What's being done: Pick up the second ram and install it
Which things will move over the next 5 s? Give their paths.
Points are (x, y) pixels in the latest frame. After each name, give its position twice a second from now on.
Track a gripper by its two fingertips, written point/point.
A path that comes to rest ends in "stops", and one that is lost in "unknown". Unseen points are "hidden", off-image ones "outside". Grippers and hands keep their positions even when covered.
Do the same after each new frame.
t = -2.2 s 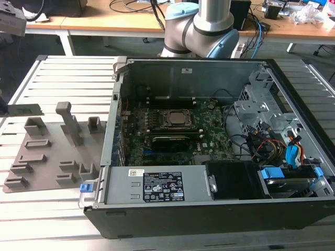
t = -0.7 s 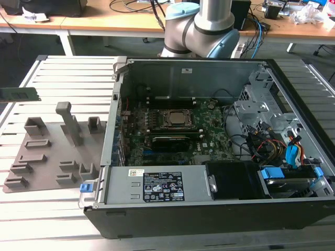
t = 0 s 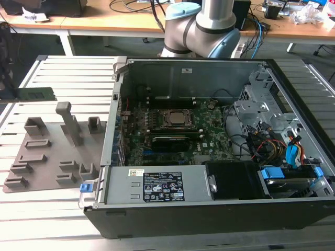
green RAM stick: (12, 95) (28, 95) (43, 95) (53, 95) (64, 95) (75, 95) (90, 94) (101, 94) (114, 94) (126, 94) (138, 93)
gripper: (21, 108)/(20, 110) (39, 108)/(38, 109) (50, 107)/(49, 109) (60, 107)/(60, 109) (72, 107)/(71, 108) (82, 106)/(82, 108) (93, 106)/(93, 107) (106, 105)/(105, 107) (117, 105)/(117, 106) (129, 104)/(129, 106) (138, 104)/(138, 105)

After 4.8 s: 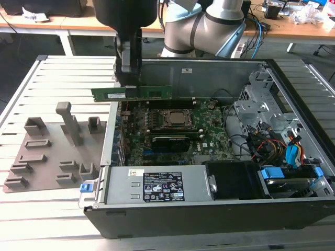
green RAM stick: (132, 94) (146, 93) (158, 93) (166, 93) (181, 93) (195, 93) (207, 93) (208, 91) (208, 89) (206, 88) (204, 87)
gripper: (135, 104)/(134, 105) (146, 103)/(146, 105) (156, 103)/(156, 105) (167, 103)/(167, 104) (180, 102)/(180, 104) (190, 102)/(191, 103) (205, 101)/(205, 103) (205, 98)/(205, 99) (205, 98)/(205, 99) (202, 91)/(202, 92) (200, 89)/(201, 90)

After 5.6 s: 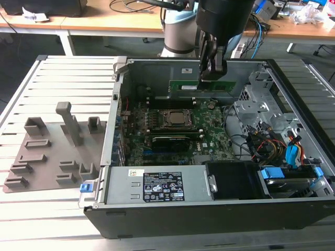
green RAM stick: (202, 86) (200, 88) (199, 90) (197, 92) (194, 93) (191, 94) (189, 94) (189, 94) (188, 96) (187, 98) (187, 100)
gripper: (199, 94)/(199, 95) (198, 96)/(198, 97) (196, 95)/(197, 96) (195, 97)/(195, 98) (192, 98)/(192, 99) (188, 99)/(188, 101) (188, 100)/(188, 101) (188, 100)/(188, 101) (186, 102)/(186, 103) (185, 103)/(185, 104) (183, 106)/(183, 107)

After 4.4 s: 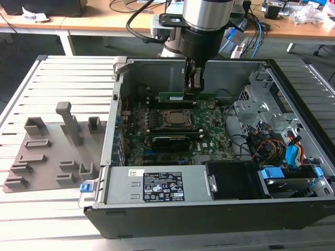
green RAM stick: (187, 97) (187, 99) (186, 102) (185, 104) (185, 106) (185, 108) (184, 109) (184, 111) (184, 112) stops
gripper: (185, 103)/(185, 104) (183, 105)/(184, 106) (183, 107)/(183, 108) (183, 108)/(183, 109) (183, 111)/(183, 112) (182, 112)/(183, 114) (182, 114)/(182, 115) (182, 115)/(182, 116) (182, 117)/(182, 118) stops

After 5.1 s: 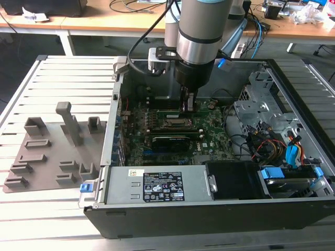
green RAM stick: (184, 115) (182, 118) (179, 121) (178, 124) (177, 126) (175, 128) stops
gripper: (182, 120)/(182, 121) (179, 122)/(179, 123) (178, 125)/(178, 126) (177, 128)/(177, 129) (175, 130)/(175, 131) stops

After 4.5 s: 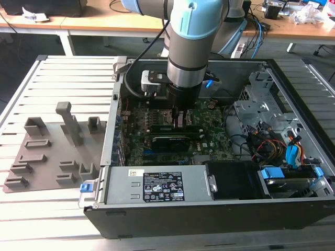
gripper: (175, 132)/(175, 133) (175, 132)/(175, 133) (176, 132)/(176, 134) (176, 133)/(176, 134) (176, 132)/(176, 135) (176, 126)/(176, 129) (177, 119)/(177, 119) (177, 117)/(177, 117) (177, 117)/(177, 117) (182, 117)/(182, 118) (189, 120)/(189, 121)

